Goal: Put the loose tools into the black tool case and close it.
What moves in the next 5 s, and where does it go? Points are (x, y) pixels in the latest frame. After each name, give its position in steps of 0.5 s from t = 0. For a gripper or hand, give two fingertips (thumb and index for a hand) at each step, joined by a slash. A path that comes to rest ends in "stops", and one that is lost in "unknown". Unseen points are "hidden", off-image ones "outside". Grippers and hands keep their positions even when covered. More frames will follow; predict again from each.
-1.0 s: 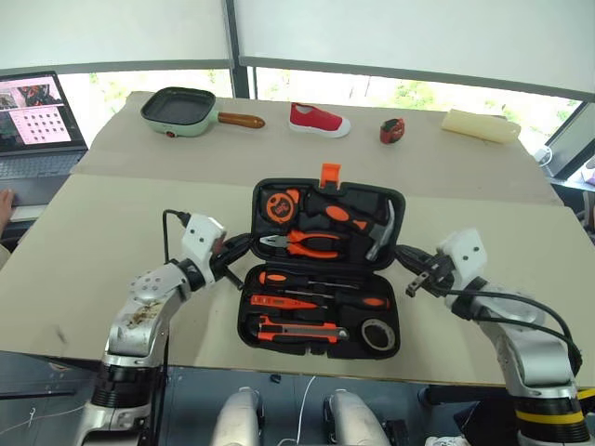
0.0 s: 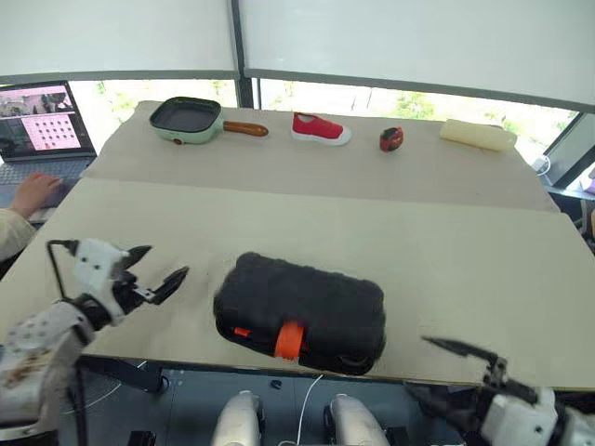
black tool case with orange latch: (300, 312) (300, 318) (300, 302) (303, 296) (305, 296) (305, 296) (304, 295) (302, 293) (298, 291) (293, 289) (290, 288)
left gripper: (152, 246)/(189, 268) (222, 223)/(236, 241) (257, 236)/(261, 247) (266, 250)/(267, 257) (284, 275)/(286, 282) (299, 292)/(301, 298) (305, 291)/(307, 297) (309, 288)/(310, 294) stops
right gripper: (421, 337)/(405, 387) (381, 382)/(376, 400) (360, 344)/(360, 348) (372, 318)/(372, 321) (360, 333)/(361, 336) (333, 345)/(333, 348) (320, 341)/(321, 344) (324, 339)/(325, 342) (317, 335)/(318, 337) (314, 325)/(315, 328) (319, 314)/(320, 317)
human hand: (26, 179)/(39, 172) (39, 161)/(64, 145) (37, 160)/(62, 144) (38, 160)/(60, 145) (40, 159)/(62, 146) (35, 158)/(56, 143) (30, 156)/(50, 139) outside outside outside outside

